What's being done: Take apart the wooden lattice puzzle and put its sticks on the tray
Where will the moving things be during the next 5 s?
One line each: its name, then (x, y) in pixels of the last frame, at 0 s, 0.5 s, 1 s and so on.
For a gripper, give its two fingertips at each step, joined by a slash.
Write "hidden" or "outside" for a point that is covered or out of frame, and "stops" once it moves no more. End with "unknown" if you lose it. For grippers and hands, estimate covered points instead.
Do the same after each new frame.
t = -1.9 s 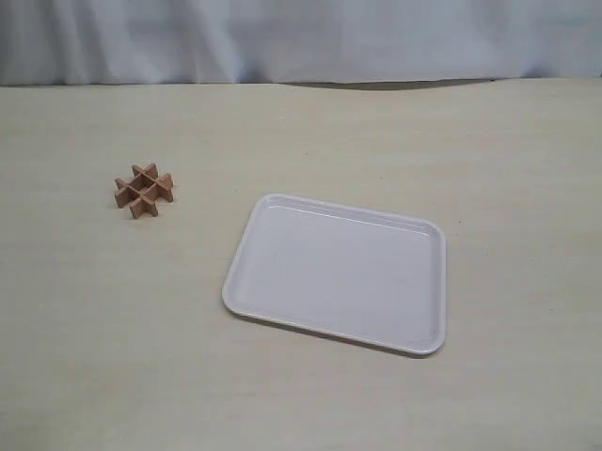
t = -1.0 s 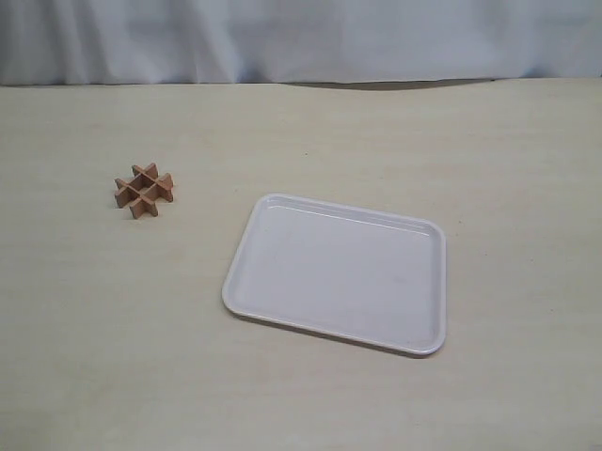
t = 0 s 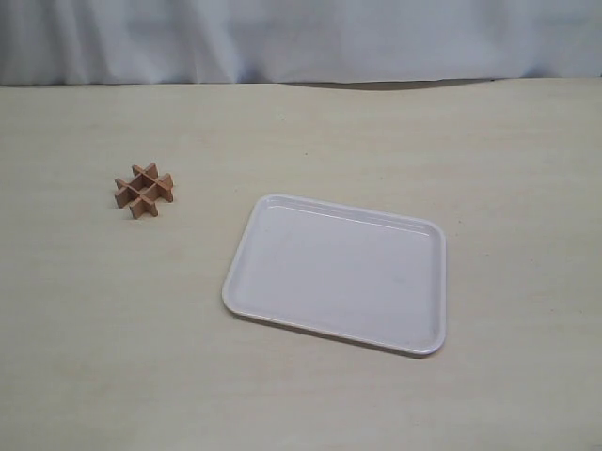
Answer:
robot's left gripper: outside outside outside (165, 206)/(165, 206) (160, 223)/(160, 223) (141, 212)/(158, 215) (129, 195)/(168, 199) (139, 198)/(169, 200) (141, 208)/(169, 209) (107, 206)/(136, 210) (125, 206)/(154, 207)

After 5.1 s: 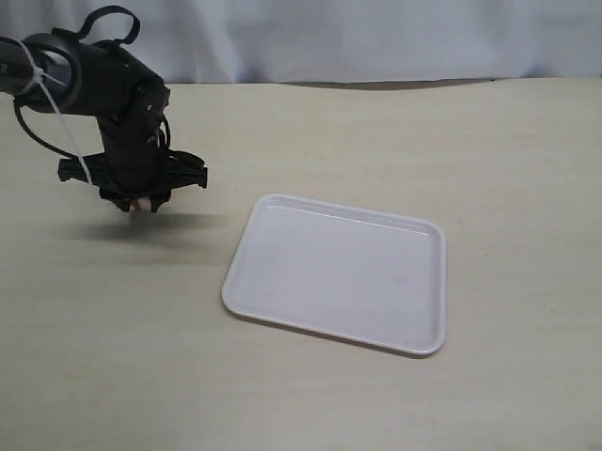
notched wooden stick: hidden (134, 185) (133, 185) hidden hidden hidden hidden (139, 158) (314, 186) (315, 216) (316, 245)
notched wooden stick: (150, 192) (150, 191) (150, 191) hidden hidden hidden (163, 186) stops
notched wooden stick: (136, 195) (138, 192) (138, 192) hidden hidden hidden (149, 193) stops
robot's left gripper: (126, 206)/(154, 207) (122, 197)/(151, 198) (116, 194)/(145, 196) (111, 207)/(139, 210) (110, 205)/(138, 209) (127, 200)/(141, 202) (129, 202)/(133, 203) (127, 174)/(131, 175) (298, 207)/(302, 209) (326, 246)/(330, 248) (213, 145)/(256, 176)

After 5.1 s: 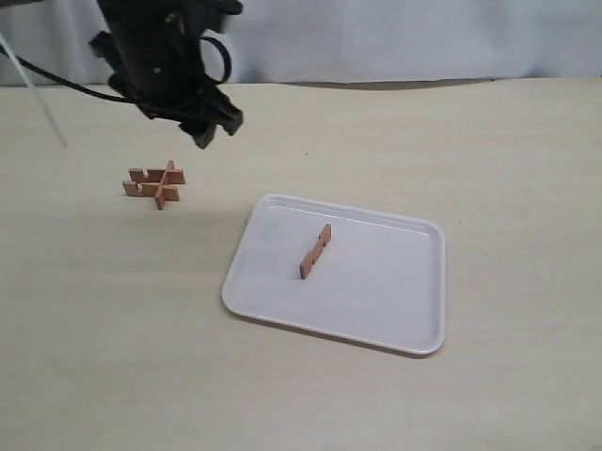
notched wooden stick: (165, 186) (165, 186) (165, 186) hidden hidden (175, 183) (198, 142) (347, 225) (355, 284) stops
robot's left gripper: (155, 114)/(203, 142) (114, 168)/(148, 180) (138, 192)/(180, 204) (147, 189)/(179, 198) (148, 203)/(175, 210) (163, 202)/(167, 203) (187, 162)/(191, 164) (326, 250)/(330, 253) (331, 260)/(365, 289) (242, 87)/(291, 127) (113, 124)/(166, 148)

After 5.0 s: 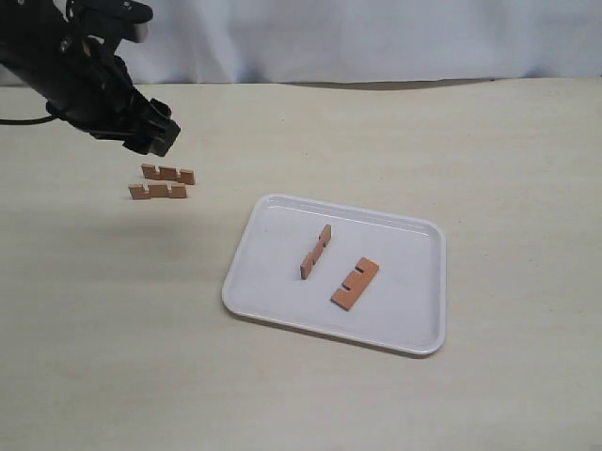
notched wooden stick: (158, 192) (158, 192) (158, 192) (158, 192) (158, 192) (158, 192) (158, 192) (154, 198) (186, 202) (261, 204) (288, 231)
robot's left gripper: (113, 124)/(166, 148) (134, 114)/(182, 141) (146, 141)/(171, 176) (156, 161)/(173, 197) (160, 178)/(177, 212) (140, 166)/(161, 197) (155, 183)/(176, 212) (164, 188)/(169, 195) (167, 180)/(168, 181) (287, 208)/(289, 209) (297, 221)/(301, 224)

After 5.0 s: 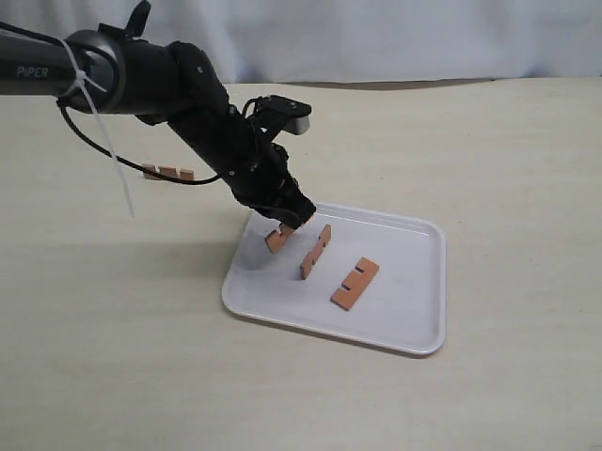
notched wooden stick: (288, 231) (289, 244) stops
notched wooden stick: (168, 174) (168, 174) (168, 174) (168, 174) (168, 174) (169, 174) (171, 172) (192, 174) (293, 187) (372, 242) (404, 264)
robot's left gripper: (297, 221)/(301, 224) (270, 190)/(294, 217) (164, 123)/(192, 151) (149, 141)/(180, 160) (160, 146)/(186, 169) (164, 159)/(184, 186) (171, 171)/(181, 185) (181, 162)/(182, 163) (301, 189)/(302, 191) (410, 251)/(415, 255) (403, 196)/(439, 228)

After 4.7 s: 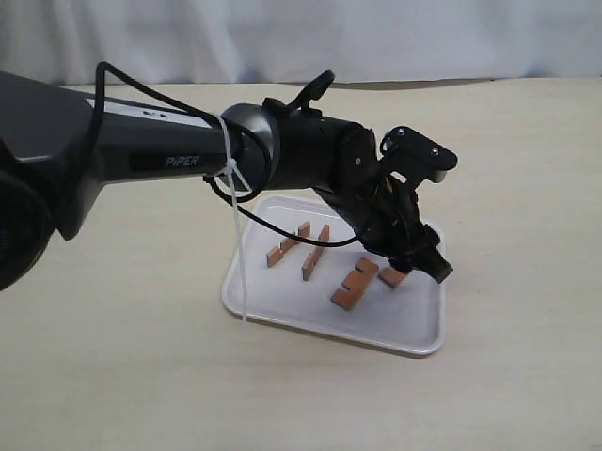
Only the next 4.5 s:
robot's left gripper: (399, 239)/(431, 267) (372, 159)/(379, 165) (116, 145)/(116, 145) outside outside outside outside outside outside outside

